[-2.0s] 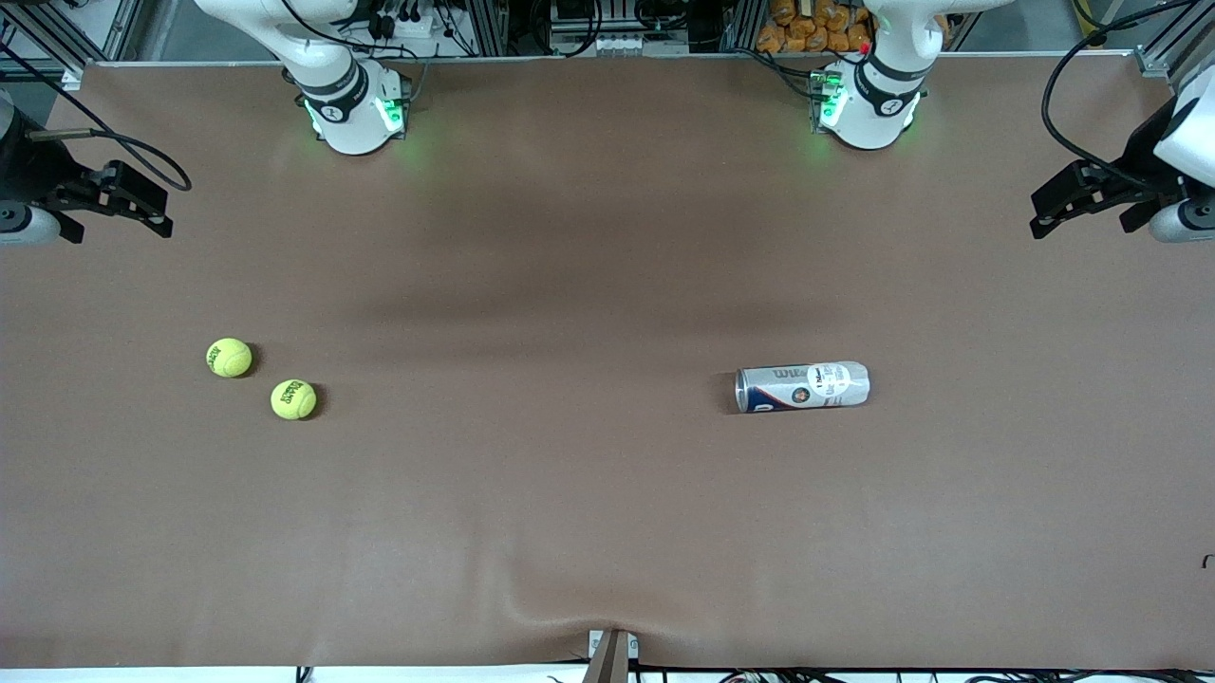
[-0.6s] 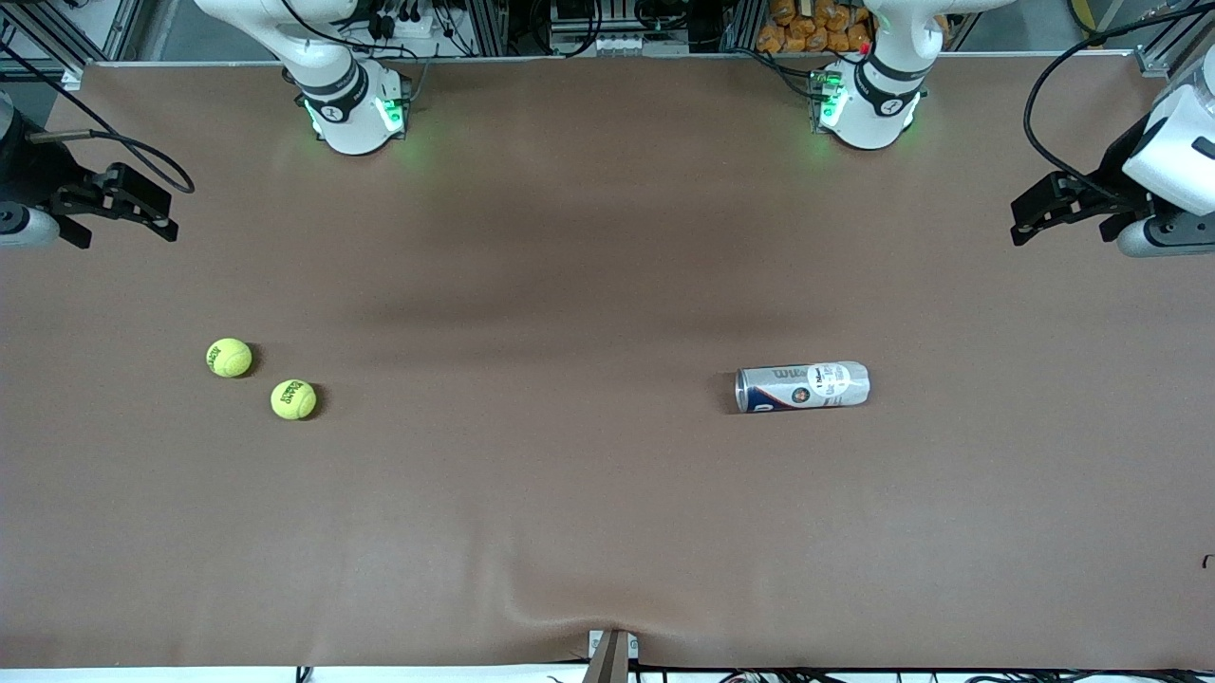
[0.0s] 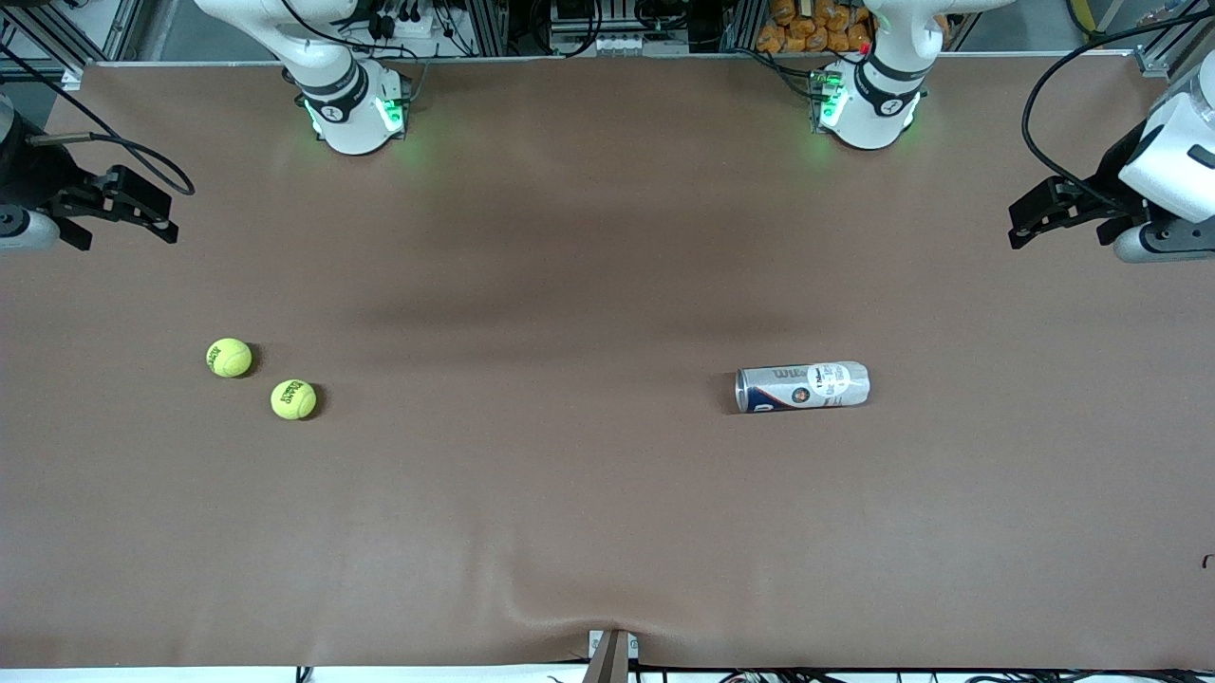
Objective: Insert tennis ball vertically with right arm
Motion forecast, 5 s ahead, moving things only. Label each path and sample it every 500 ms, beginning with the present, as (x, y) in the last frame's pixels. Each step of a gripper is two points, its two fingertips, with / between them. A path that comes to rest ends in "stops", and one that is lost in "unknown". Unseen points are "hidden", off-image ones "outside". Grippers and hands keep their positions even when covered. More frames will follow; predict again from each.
robot's left gripper: (1014, 243)/(1095, 239) (1006, 249)/(1086, 244) (949, 259)/(1026, 262) (871, 279)/(934, 307) (812, 307)/(858, 348) (828, 329)/(853, 379) (832, 336)/(848, 387) (834, 348)/(848, 397) (826, 352)/(838, 400) (825, 361)/(835, 409) (825, 365)/(834, 411)

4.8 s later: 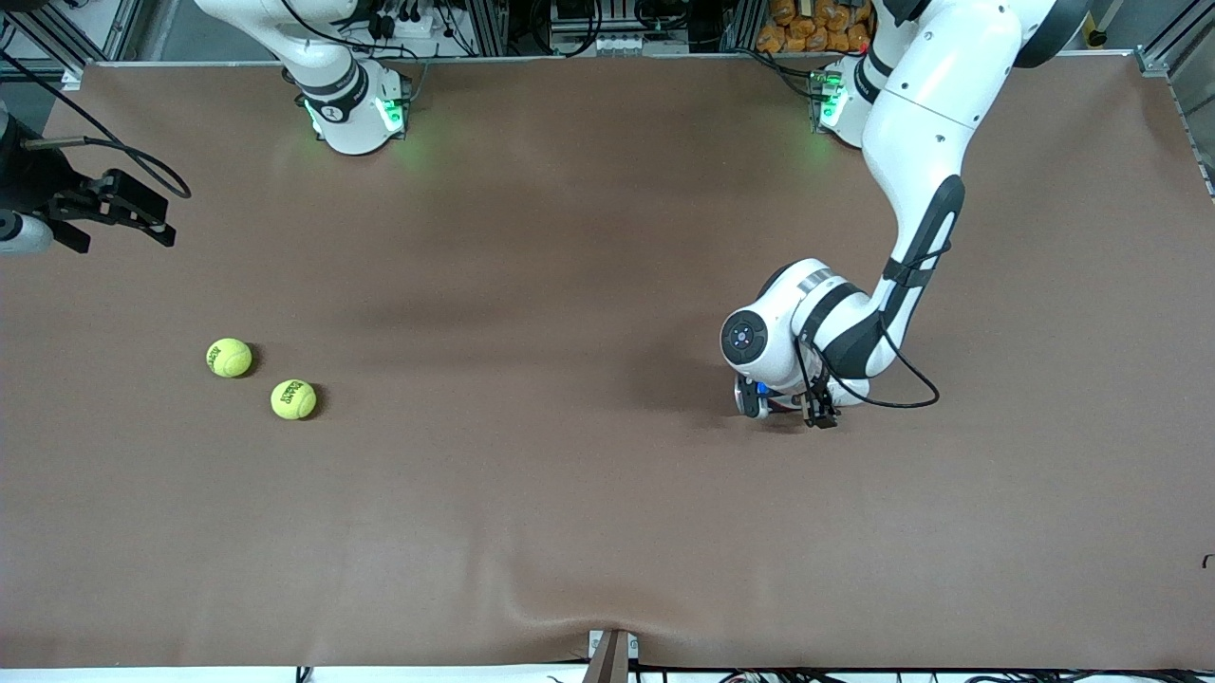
clear tennis ball can: (803, 387) (802, 388) (801, 389) (763, 390) (683, 388) (562, 373) (523, 364) (515, 351) (511, 340) stops
robot's left gripper: (825, 364)/(835, 412) (826, 368)/(834, 408) (825, 373)/(832, 407) (808, 378)/(814, 411) (708, 379)/(716, 412) (583, 369)/(597, 403) (523, 370)/(540, 402) (503, 352)/(523, 381) stops
robot's right gripper: (92, 246)/(170, 239) (92, 246)/(170, 239) (92, 246)/(170, 239) (92, 246)/(170, 240) (92, 246)/(171, 240) (107, 273)/(182, 267) (159, 354)/(226, 349) (187, 408)/(244, 408) (247, 418)/(299, 415) (258, 408)/(308, 405) (269, 400)/(315, 398)

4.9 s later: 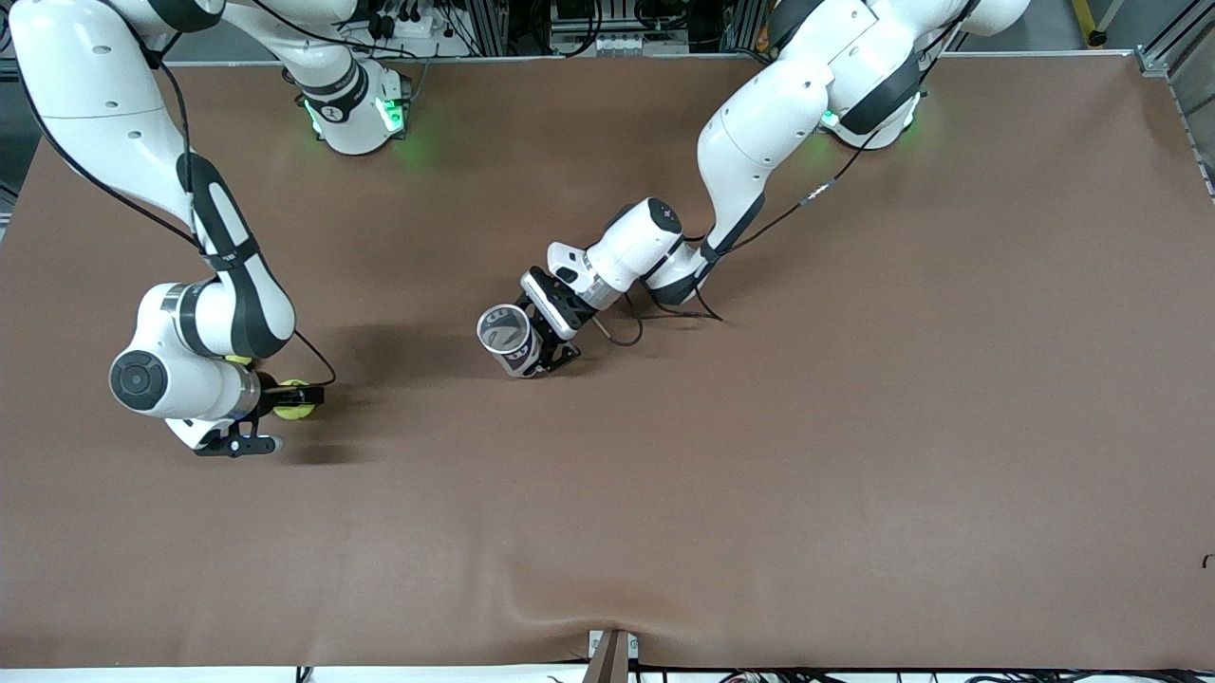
clear tennis ball can: (513, 341) (513, 341) (513, 341) (513, 341) (513, 341) (512, 341) (511, 340) (508, 337) (496, 328) stops
yellow tennis ball: (292, 398) (312, 389) (333, 380) (426, 348) (486, 326) (498, 327) (501, 330) (503, 335) (499, 335) (504, 343) (507, 347)
robot's right gripper: (267, 401)/(315, 399) (269, 404)/(306, 402) (299, 382)/(338, 388) (425, 336)/(465, 351) (464, 316)/(503, 333) (476, 320)/(513, 337) (464, 318)/(515, 342) (430, 333)/(482, 363) (255, 387)/(313, 402) (180, 381)/(237, 387) (192, 372)/(243, 377)

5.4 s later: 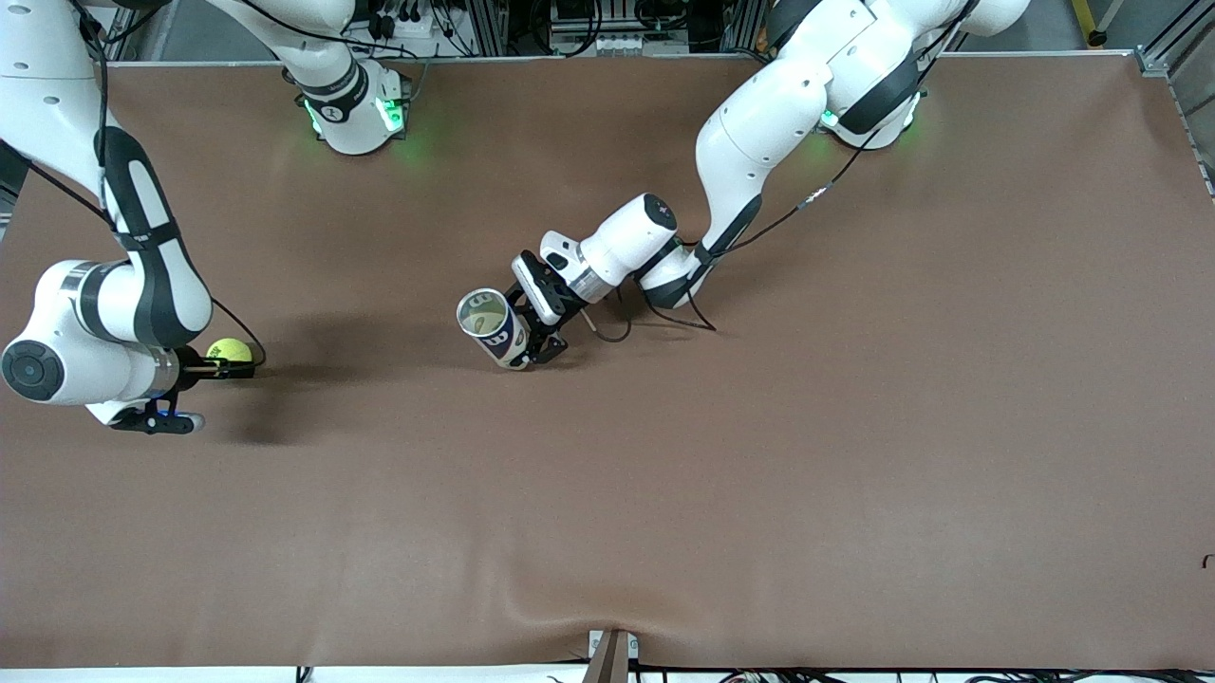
yellow tennis ball: (230, 357) (230, 357) (231, 357) (232, 360) (297, 364) (376, 339) (455, 314) (485, 312) (489, 320) (492, 328) (497, 332)
robot's right gripper: (197, 364)/(247, 368) (194, 357)/(243, 361) (212, 353)/(245, 355) (208, 356)/(244, 357) (283, 358)/(321, 366) (412, 310)/(451, 326) (458, 288)/(497, 304) (464, 298)/(501, 315) (455, 299)/(509, 325) (415, 316)/(468, 348) (321, 352)/(377, 380)

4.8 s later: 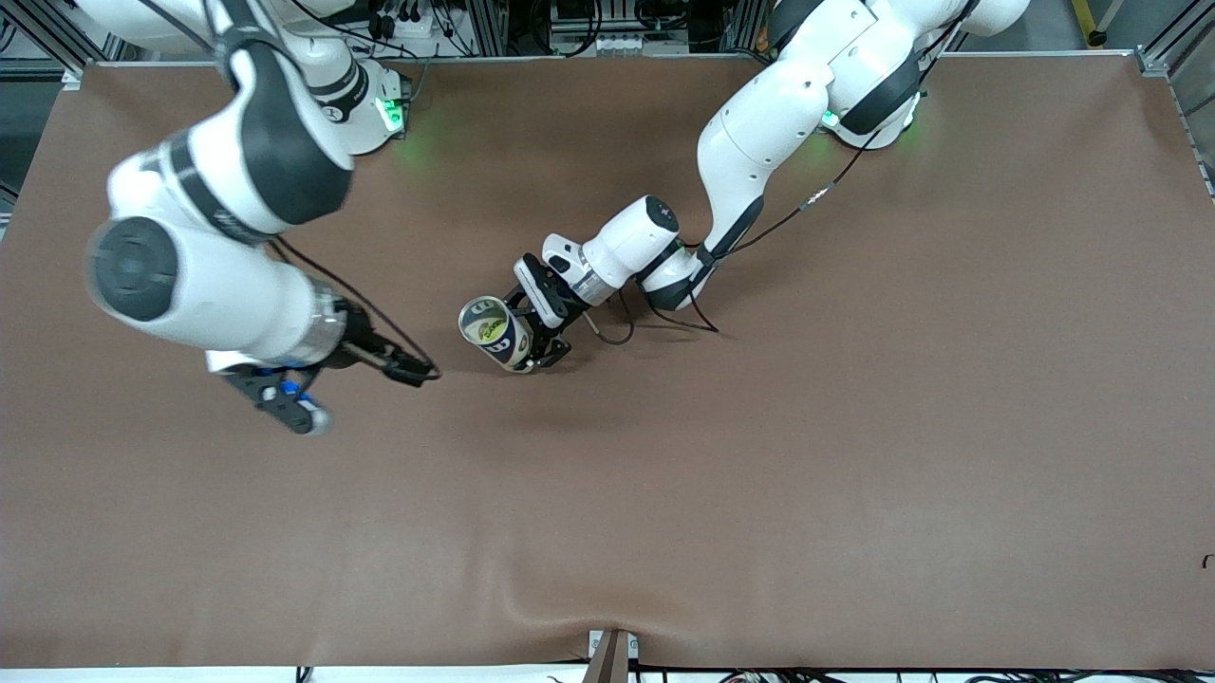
robot's left gripper: (495, 332)/(515, 367) (495, 328)/(518, 369) (511, 329)/(536, 370) (548, 326)/(577, 365) (609, 354)/(646, 389) (696, 418)/(740, 444) (757, 476)/(806, 497) (783, 501)/(835, 521) (836, 495)/(892, 513) (896, 443)/(962, 464) (991, 394)/(1073, 407)
robot's right gripper: (370, 336)/(423, 370) (277, 347)/(336, 369) (176, 289)/(247, 299) (163, 228)/(237, 232) (131, 225)/(208, 228) (98, 210)/(181, 213) (93, 218)/(177, 220) (90, 221)/(174, 224) (89, 225)/(173, 228) (88, 228)/(172, 231) (85, 236)/(169, 239)

